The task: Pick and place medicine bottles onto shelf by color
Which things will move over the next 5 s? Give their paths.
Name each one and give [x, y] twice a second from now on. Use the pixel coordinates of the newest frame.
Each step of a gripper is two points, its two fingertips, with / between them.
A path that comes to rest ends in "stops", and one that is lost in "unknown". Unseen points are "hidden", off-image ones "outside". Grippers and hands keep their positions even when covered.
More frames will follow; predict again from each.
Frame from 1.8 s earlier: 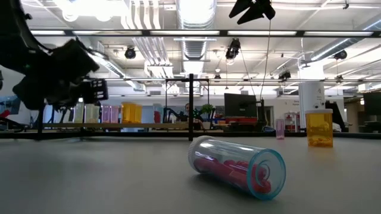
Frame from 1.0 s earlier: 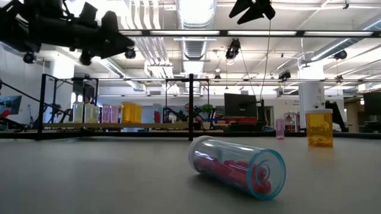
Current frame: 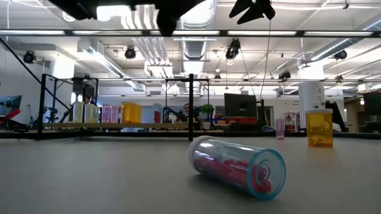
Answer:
robot's left gripper: outside outside [284, 6]/outside [244, 20]/[251, 11] [184, 16]/[186, 13] outside outside outside outside outside outside
robot's right gripper: [230, 18]/[237, 24] [230, 18]/[237, 24] [230, 18]/[237, 24] [230, 18]/[237, 24] [223, 9]/[230, 16] outside/[224, 1] outside/[218, 7] [205, 28]/[214, 37] [254, 54]/[265, 55] [270, 78]/[283, 79] [270, 98]/[282, 97]

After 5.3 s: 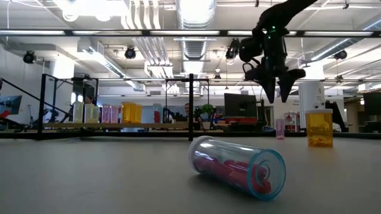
pink pill bottle: [280, 129] [280, 129] [280, 129] [275, 121] [259, 104] [210, 78] [158, 98] [144, 120] [147, 129] stops
robot's left gripper: outside outside outside outside outside outside outside outside [110, 3]/outside [112, 4]/outside [114, 6]/[118, 0]
robot's right gripper: [272, 103]/[284, 103] [270, 118]/[281, 117] [275, 125]/[286, 124] [278, 126]/[284, 125] [259, 96]/[265, 98] [212, 69]/[218, 74] [158, 89]/[166, 93] [143, 105]/[151, 108] [147, 121]/[153, 123] stops

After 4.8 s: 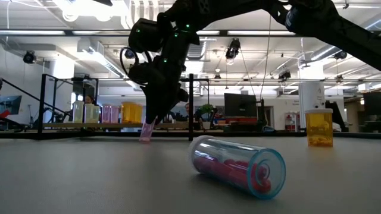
orange pill bottle: [319, 128] [319, 128] [319, 128] [319, 128] [319, 128] [319, 128] [319, 128] [319, 128] [319, 128] [288, 125] [249, 121]
robot's right gripper: [150, 121]/[155, 122] [149, 121]/[156, 123] [166, 98]/[175, 102] [211, 72]/[215, 74] [309, 93]/[308, 92] [325, 87]/[334, 90] [329, 98]/[346, 102] [305, 112]/[324, 116] [316, 131]/[329, 130] [310, 124]/[321, 125] [265, 101]/[277, 106]

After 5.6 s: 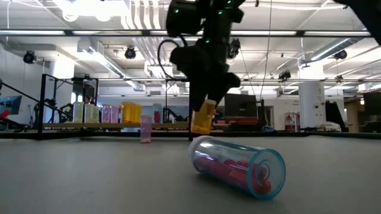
orange pill bottle: [203, 116] [190, 124] [186, 126] [182, 128] stops
blue bottle with red pills: [237, 168] [237, 168] [237, 168] [237, 168] [237, 168] [237, 168] [237, 168] [237, 168] [237, 166] [236, 159] [224, 145]
robot's left gripper: outside outside [102, 0]/outside outside outside outside outside outside outside outside outside
robot's right gripper: [197, 111]/[208, 114] [182, 121]/[192, 122] [177, 120]/[189, 122] [197, 89]/[210, 92] [256, 73]/[274, 75] [201, 64]/[248, 90] [166, 63]/[218, 94] [161, 102]/[229, 131] [192, 153]/[257, 165] [205, 159]/[247, 165] [186, 129]/[206, 135]

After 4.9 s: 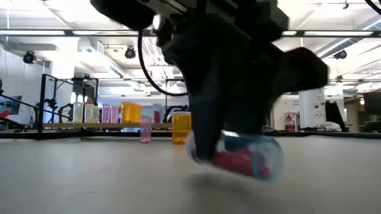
blue bottle with red pills: [235, 154] [181, 109] [172, 87] [181, 61] [141, 42] [130, 52] [147, 84] [164, 100] [162, 112] [155, 124] [150, 126]
robot's left gripper: outside outside outside outside outside outside outside outside outside [100, 2]/outside [102, 3]/outside
robot's right gripper: [205, 147]/[226, 151] [149, 90]/[160, 91] [166, 90]/[173, 89] [181, 60]/[186, 62] [139, 35]/[145, 40] [127, 47]/[133, 52] [141, 79]/[147, 83] [161, 96]/[165, 99] [157, 102]/[161, 105] [150, 122]/[155, 124] [145, 123]/[150, 126]

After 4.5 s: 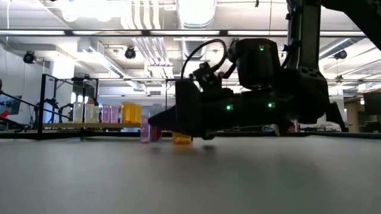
blue bottle with red pills: [155, 124] [150, 126] [145, 128] [143, 129] [142, 129] [148, 134] [158, 142] [159, 142] [159, 142] [156, 142] [152, 142]
robot's left gripper: [100, 2]/outside [102, 3]/outside [101, 3]/outside [102, 3]/outside [101, 3]/outside [103, 4]/outside [106, 8]/[107, 0] [103, 3]/outside [99, 1]/outside outside outside
robot's right gripper: [150, 122]/[155, 124] [145, 123]/[150, 126] [137, 124]/[142, 125] [132, 124]/[139, 124] [127, 113]/[139, 116] [177, 83]/[185, 84] [189, 64]/[195, 73] [187, 95]/[177, 89] [181, 123]/[161, 115] [165, 136]/[143, 127] [161, 148]/[144, 143]

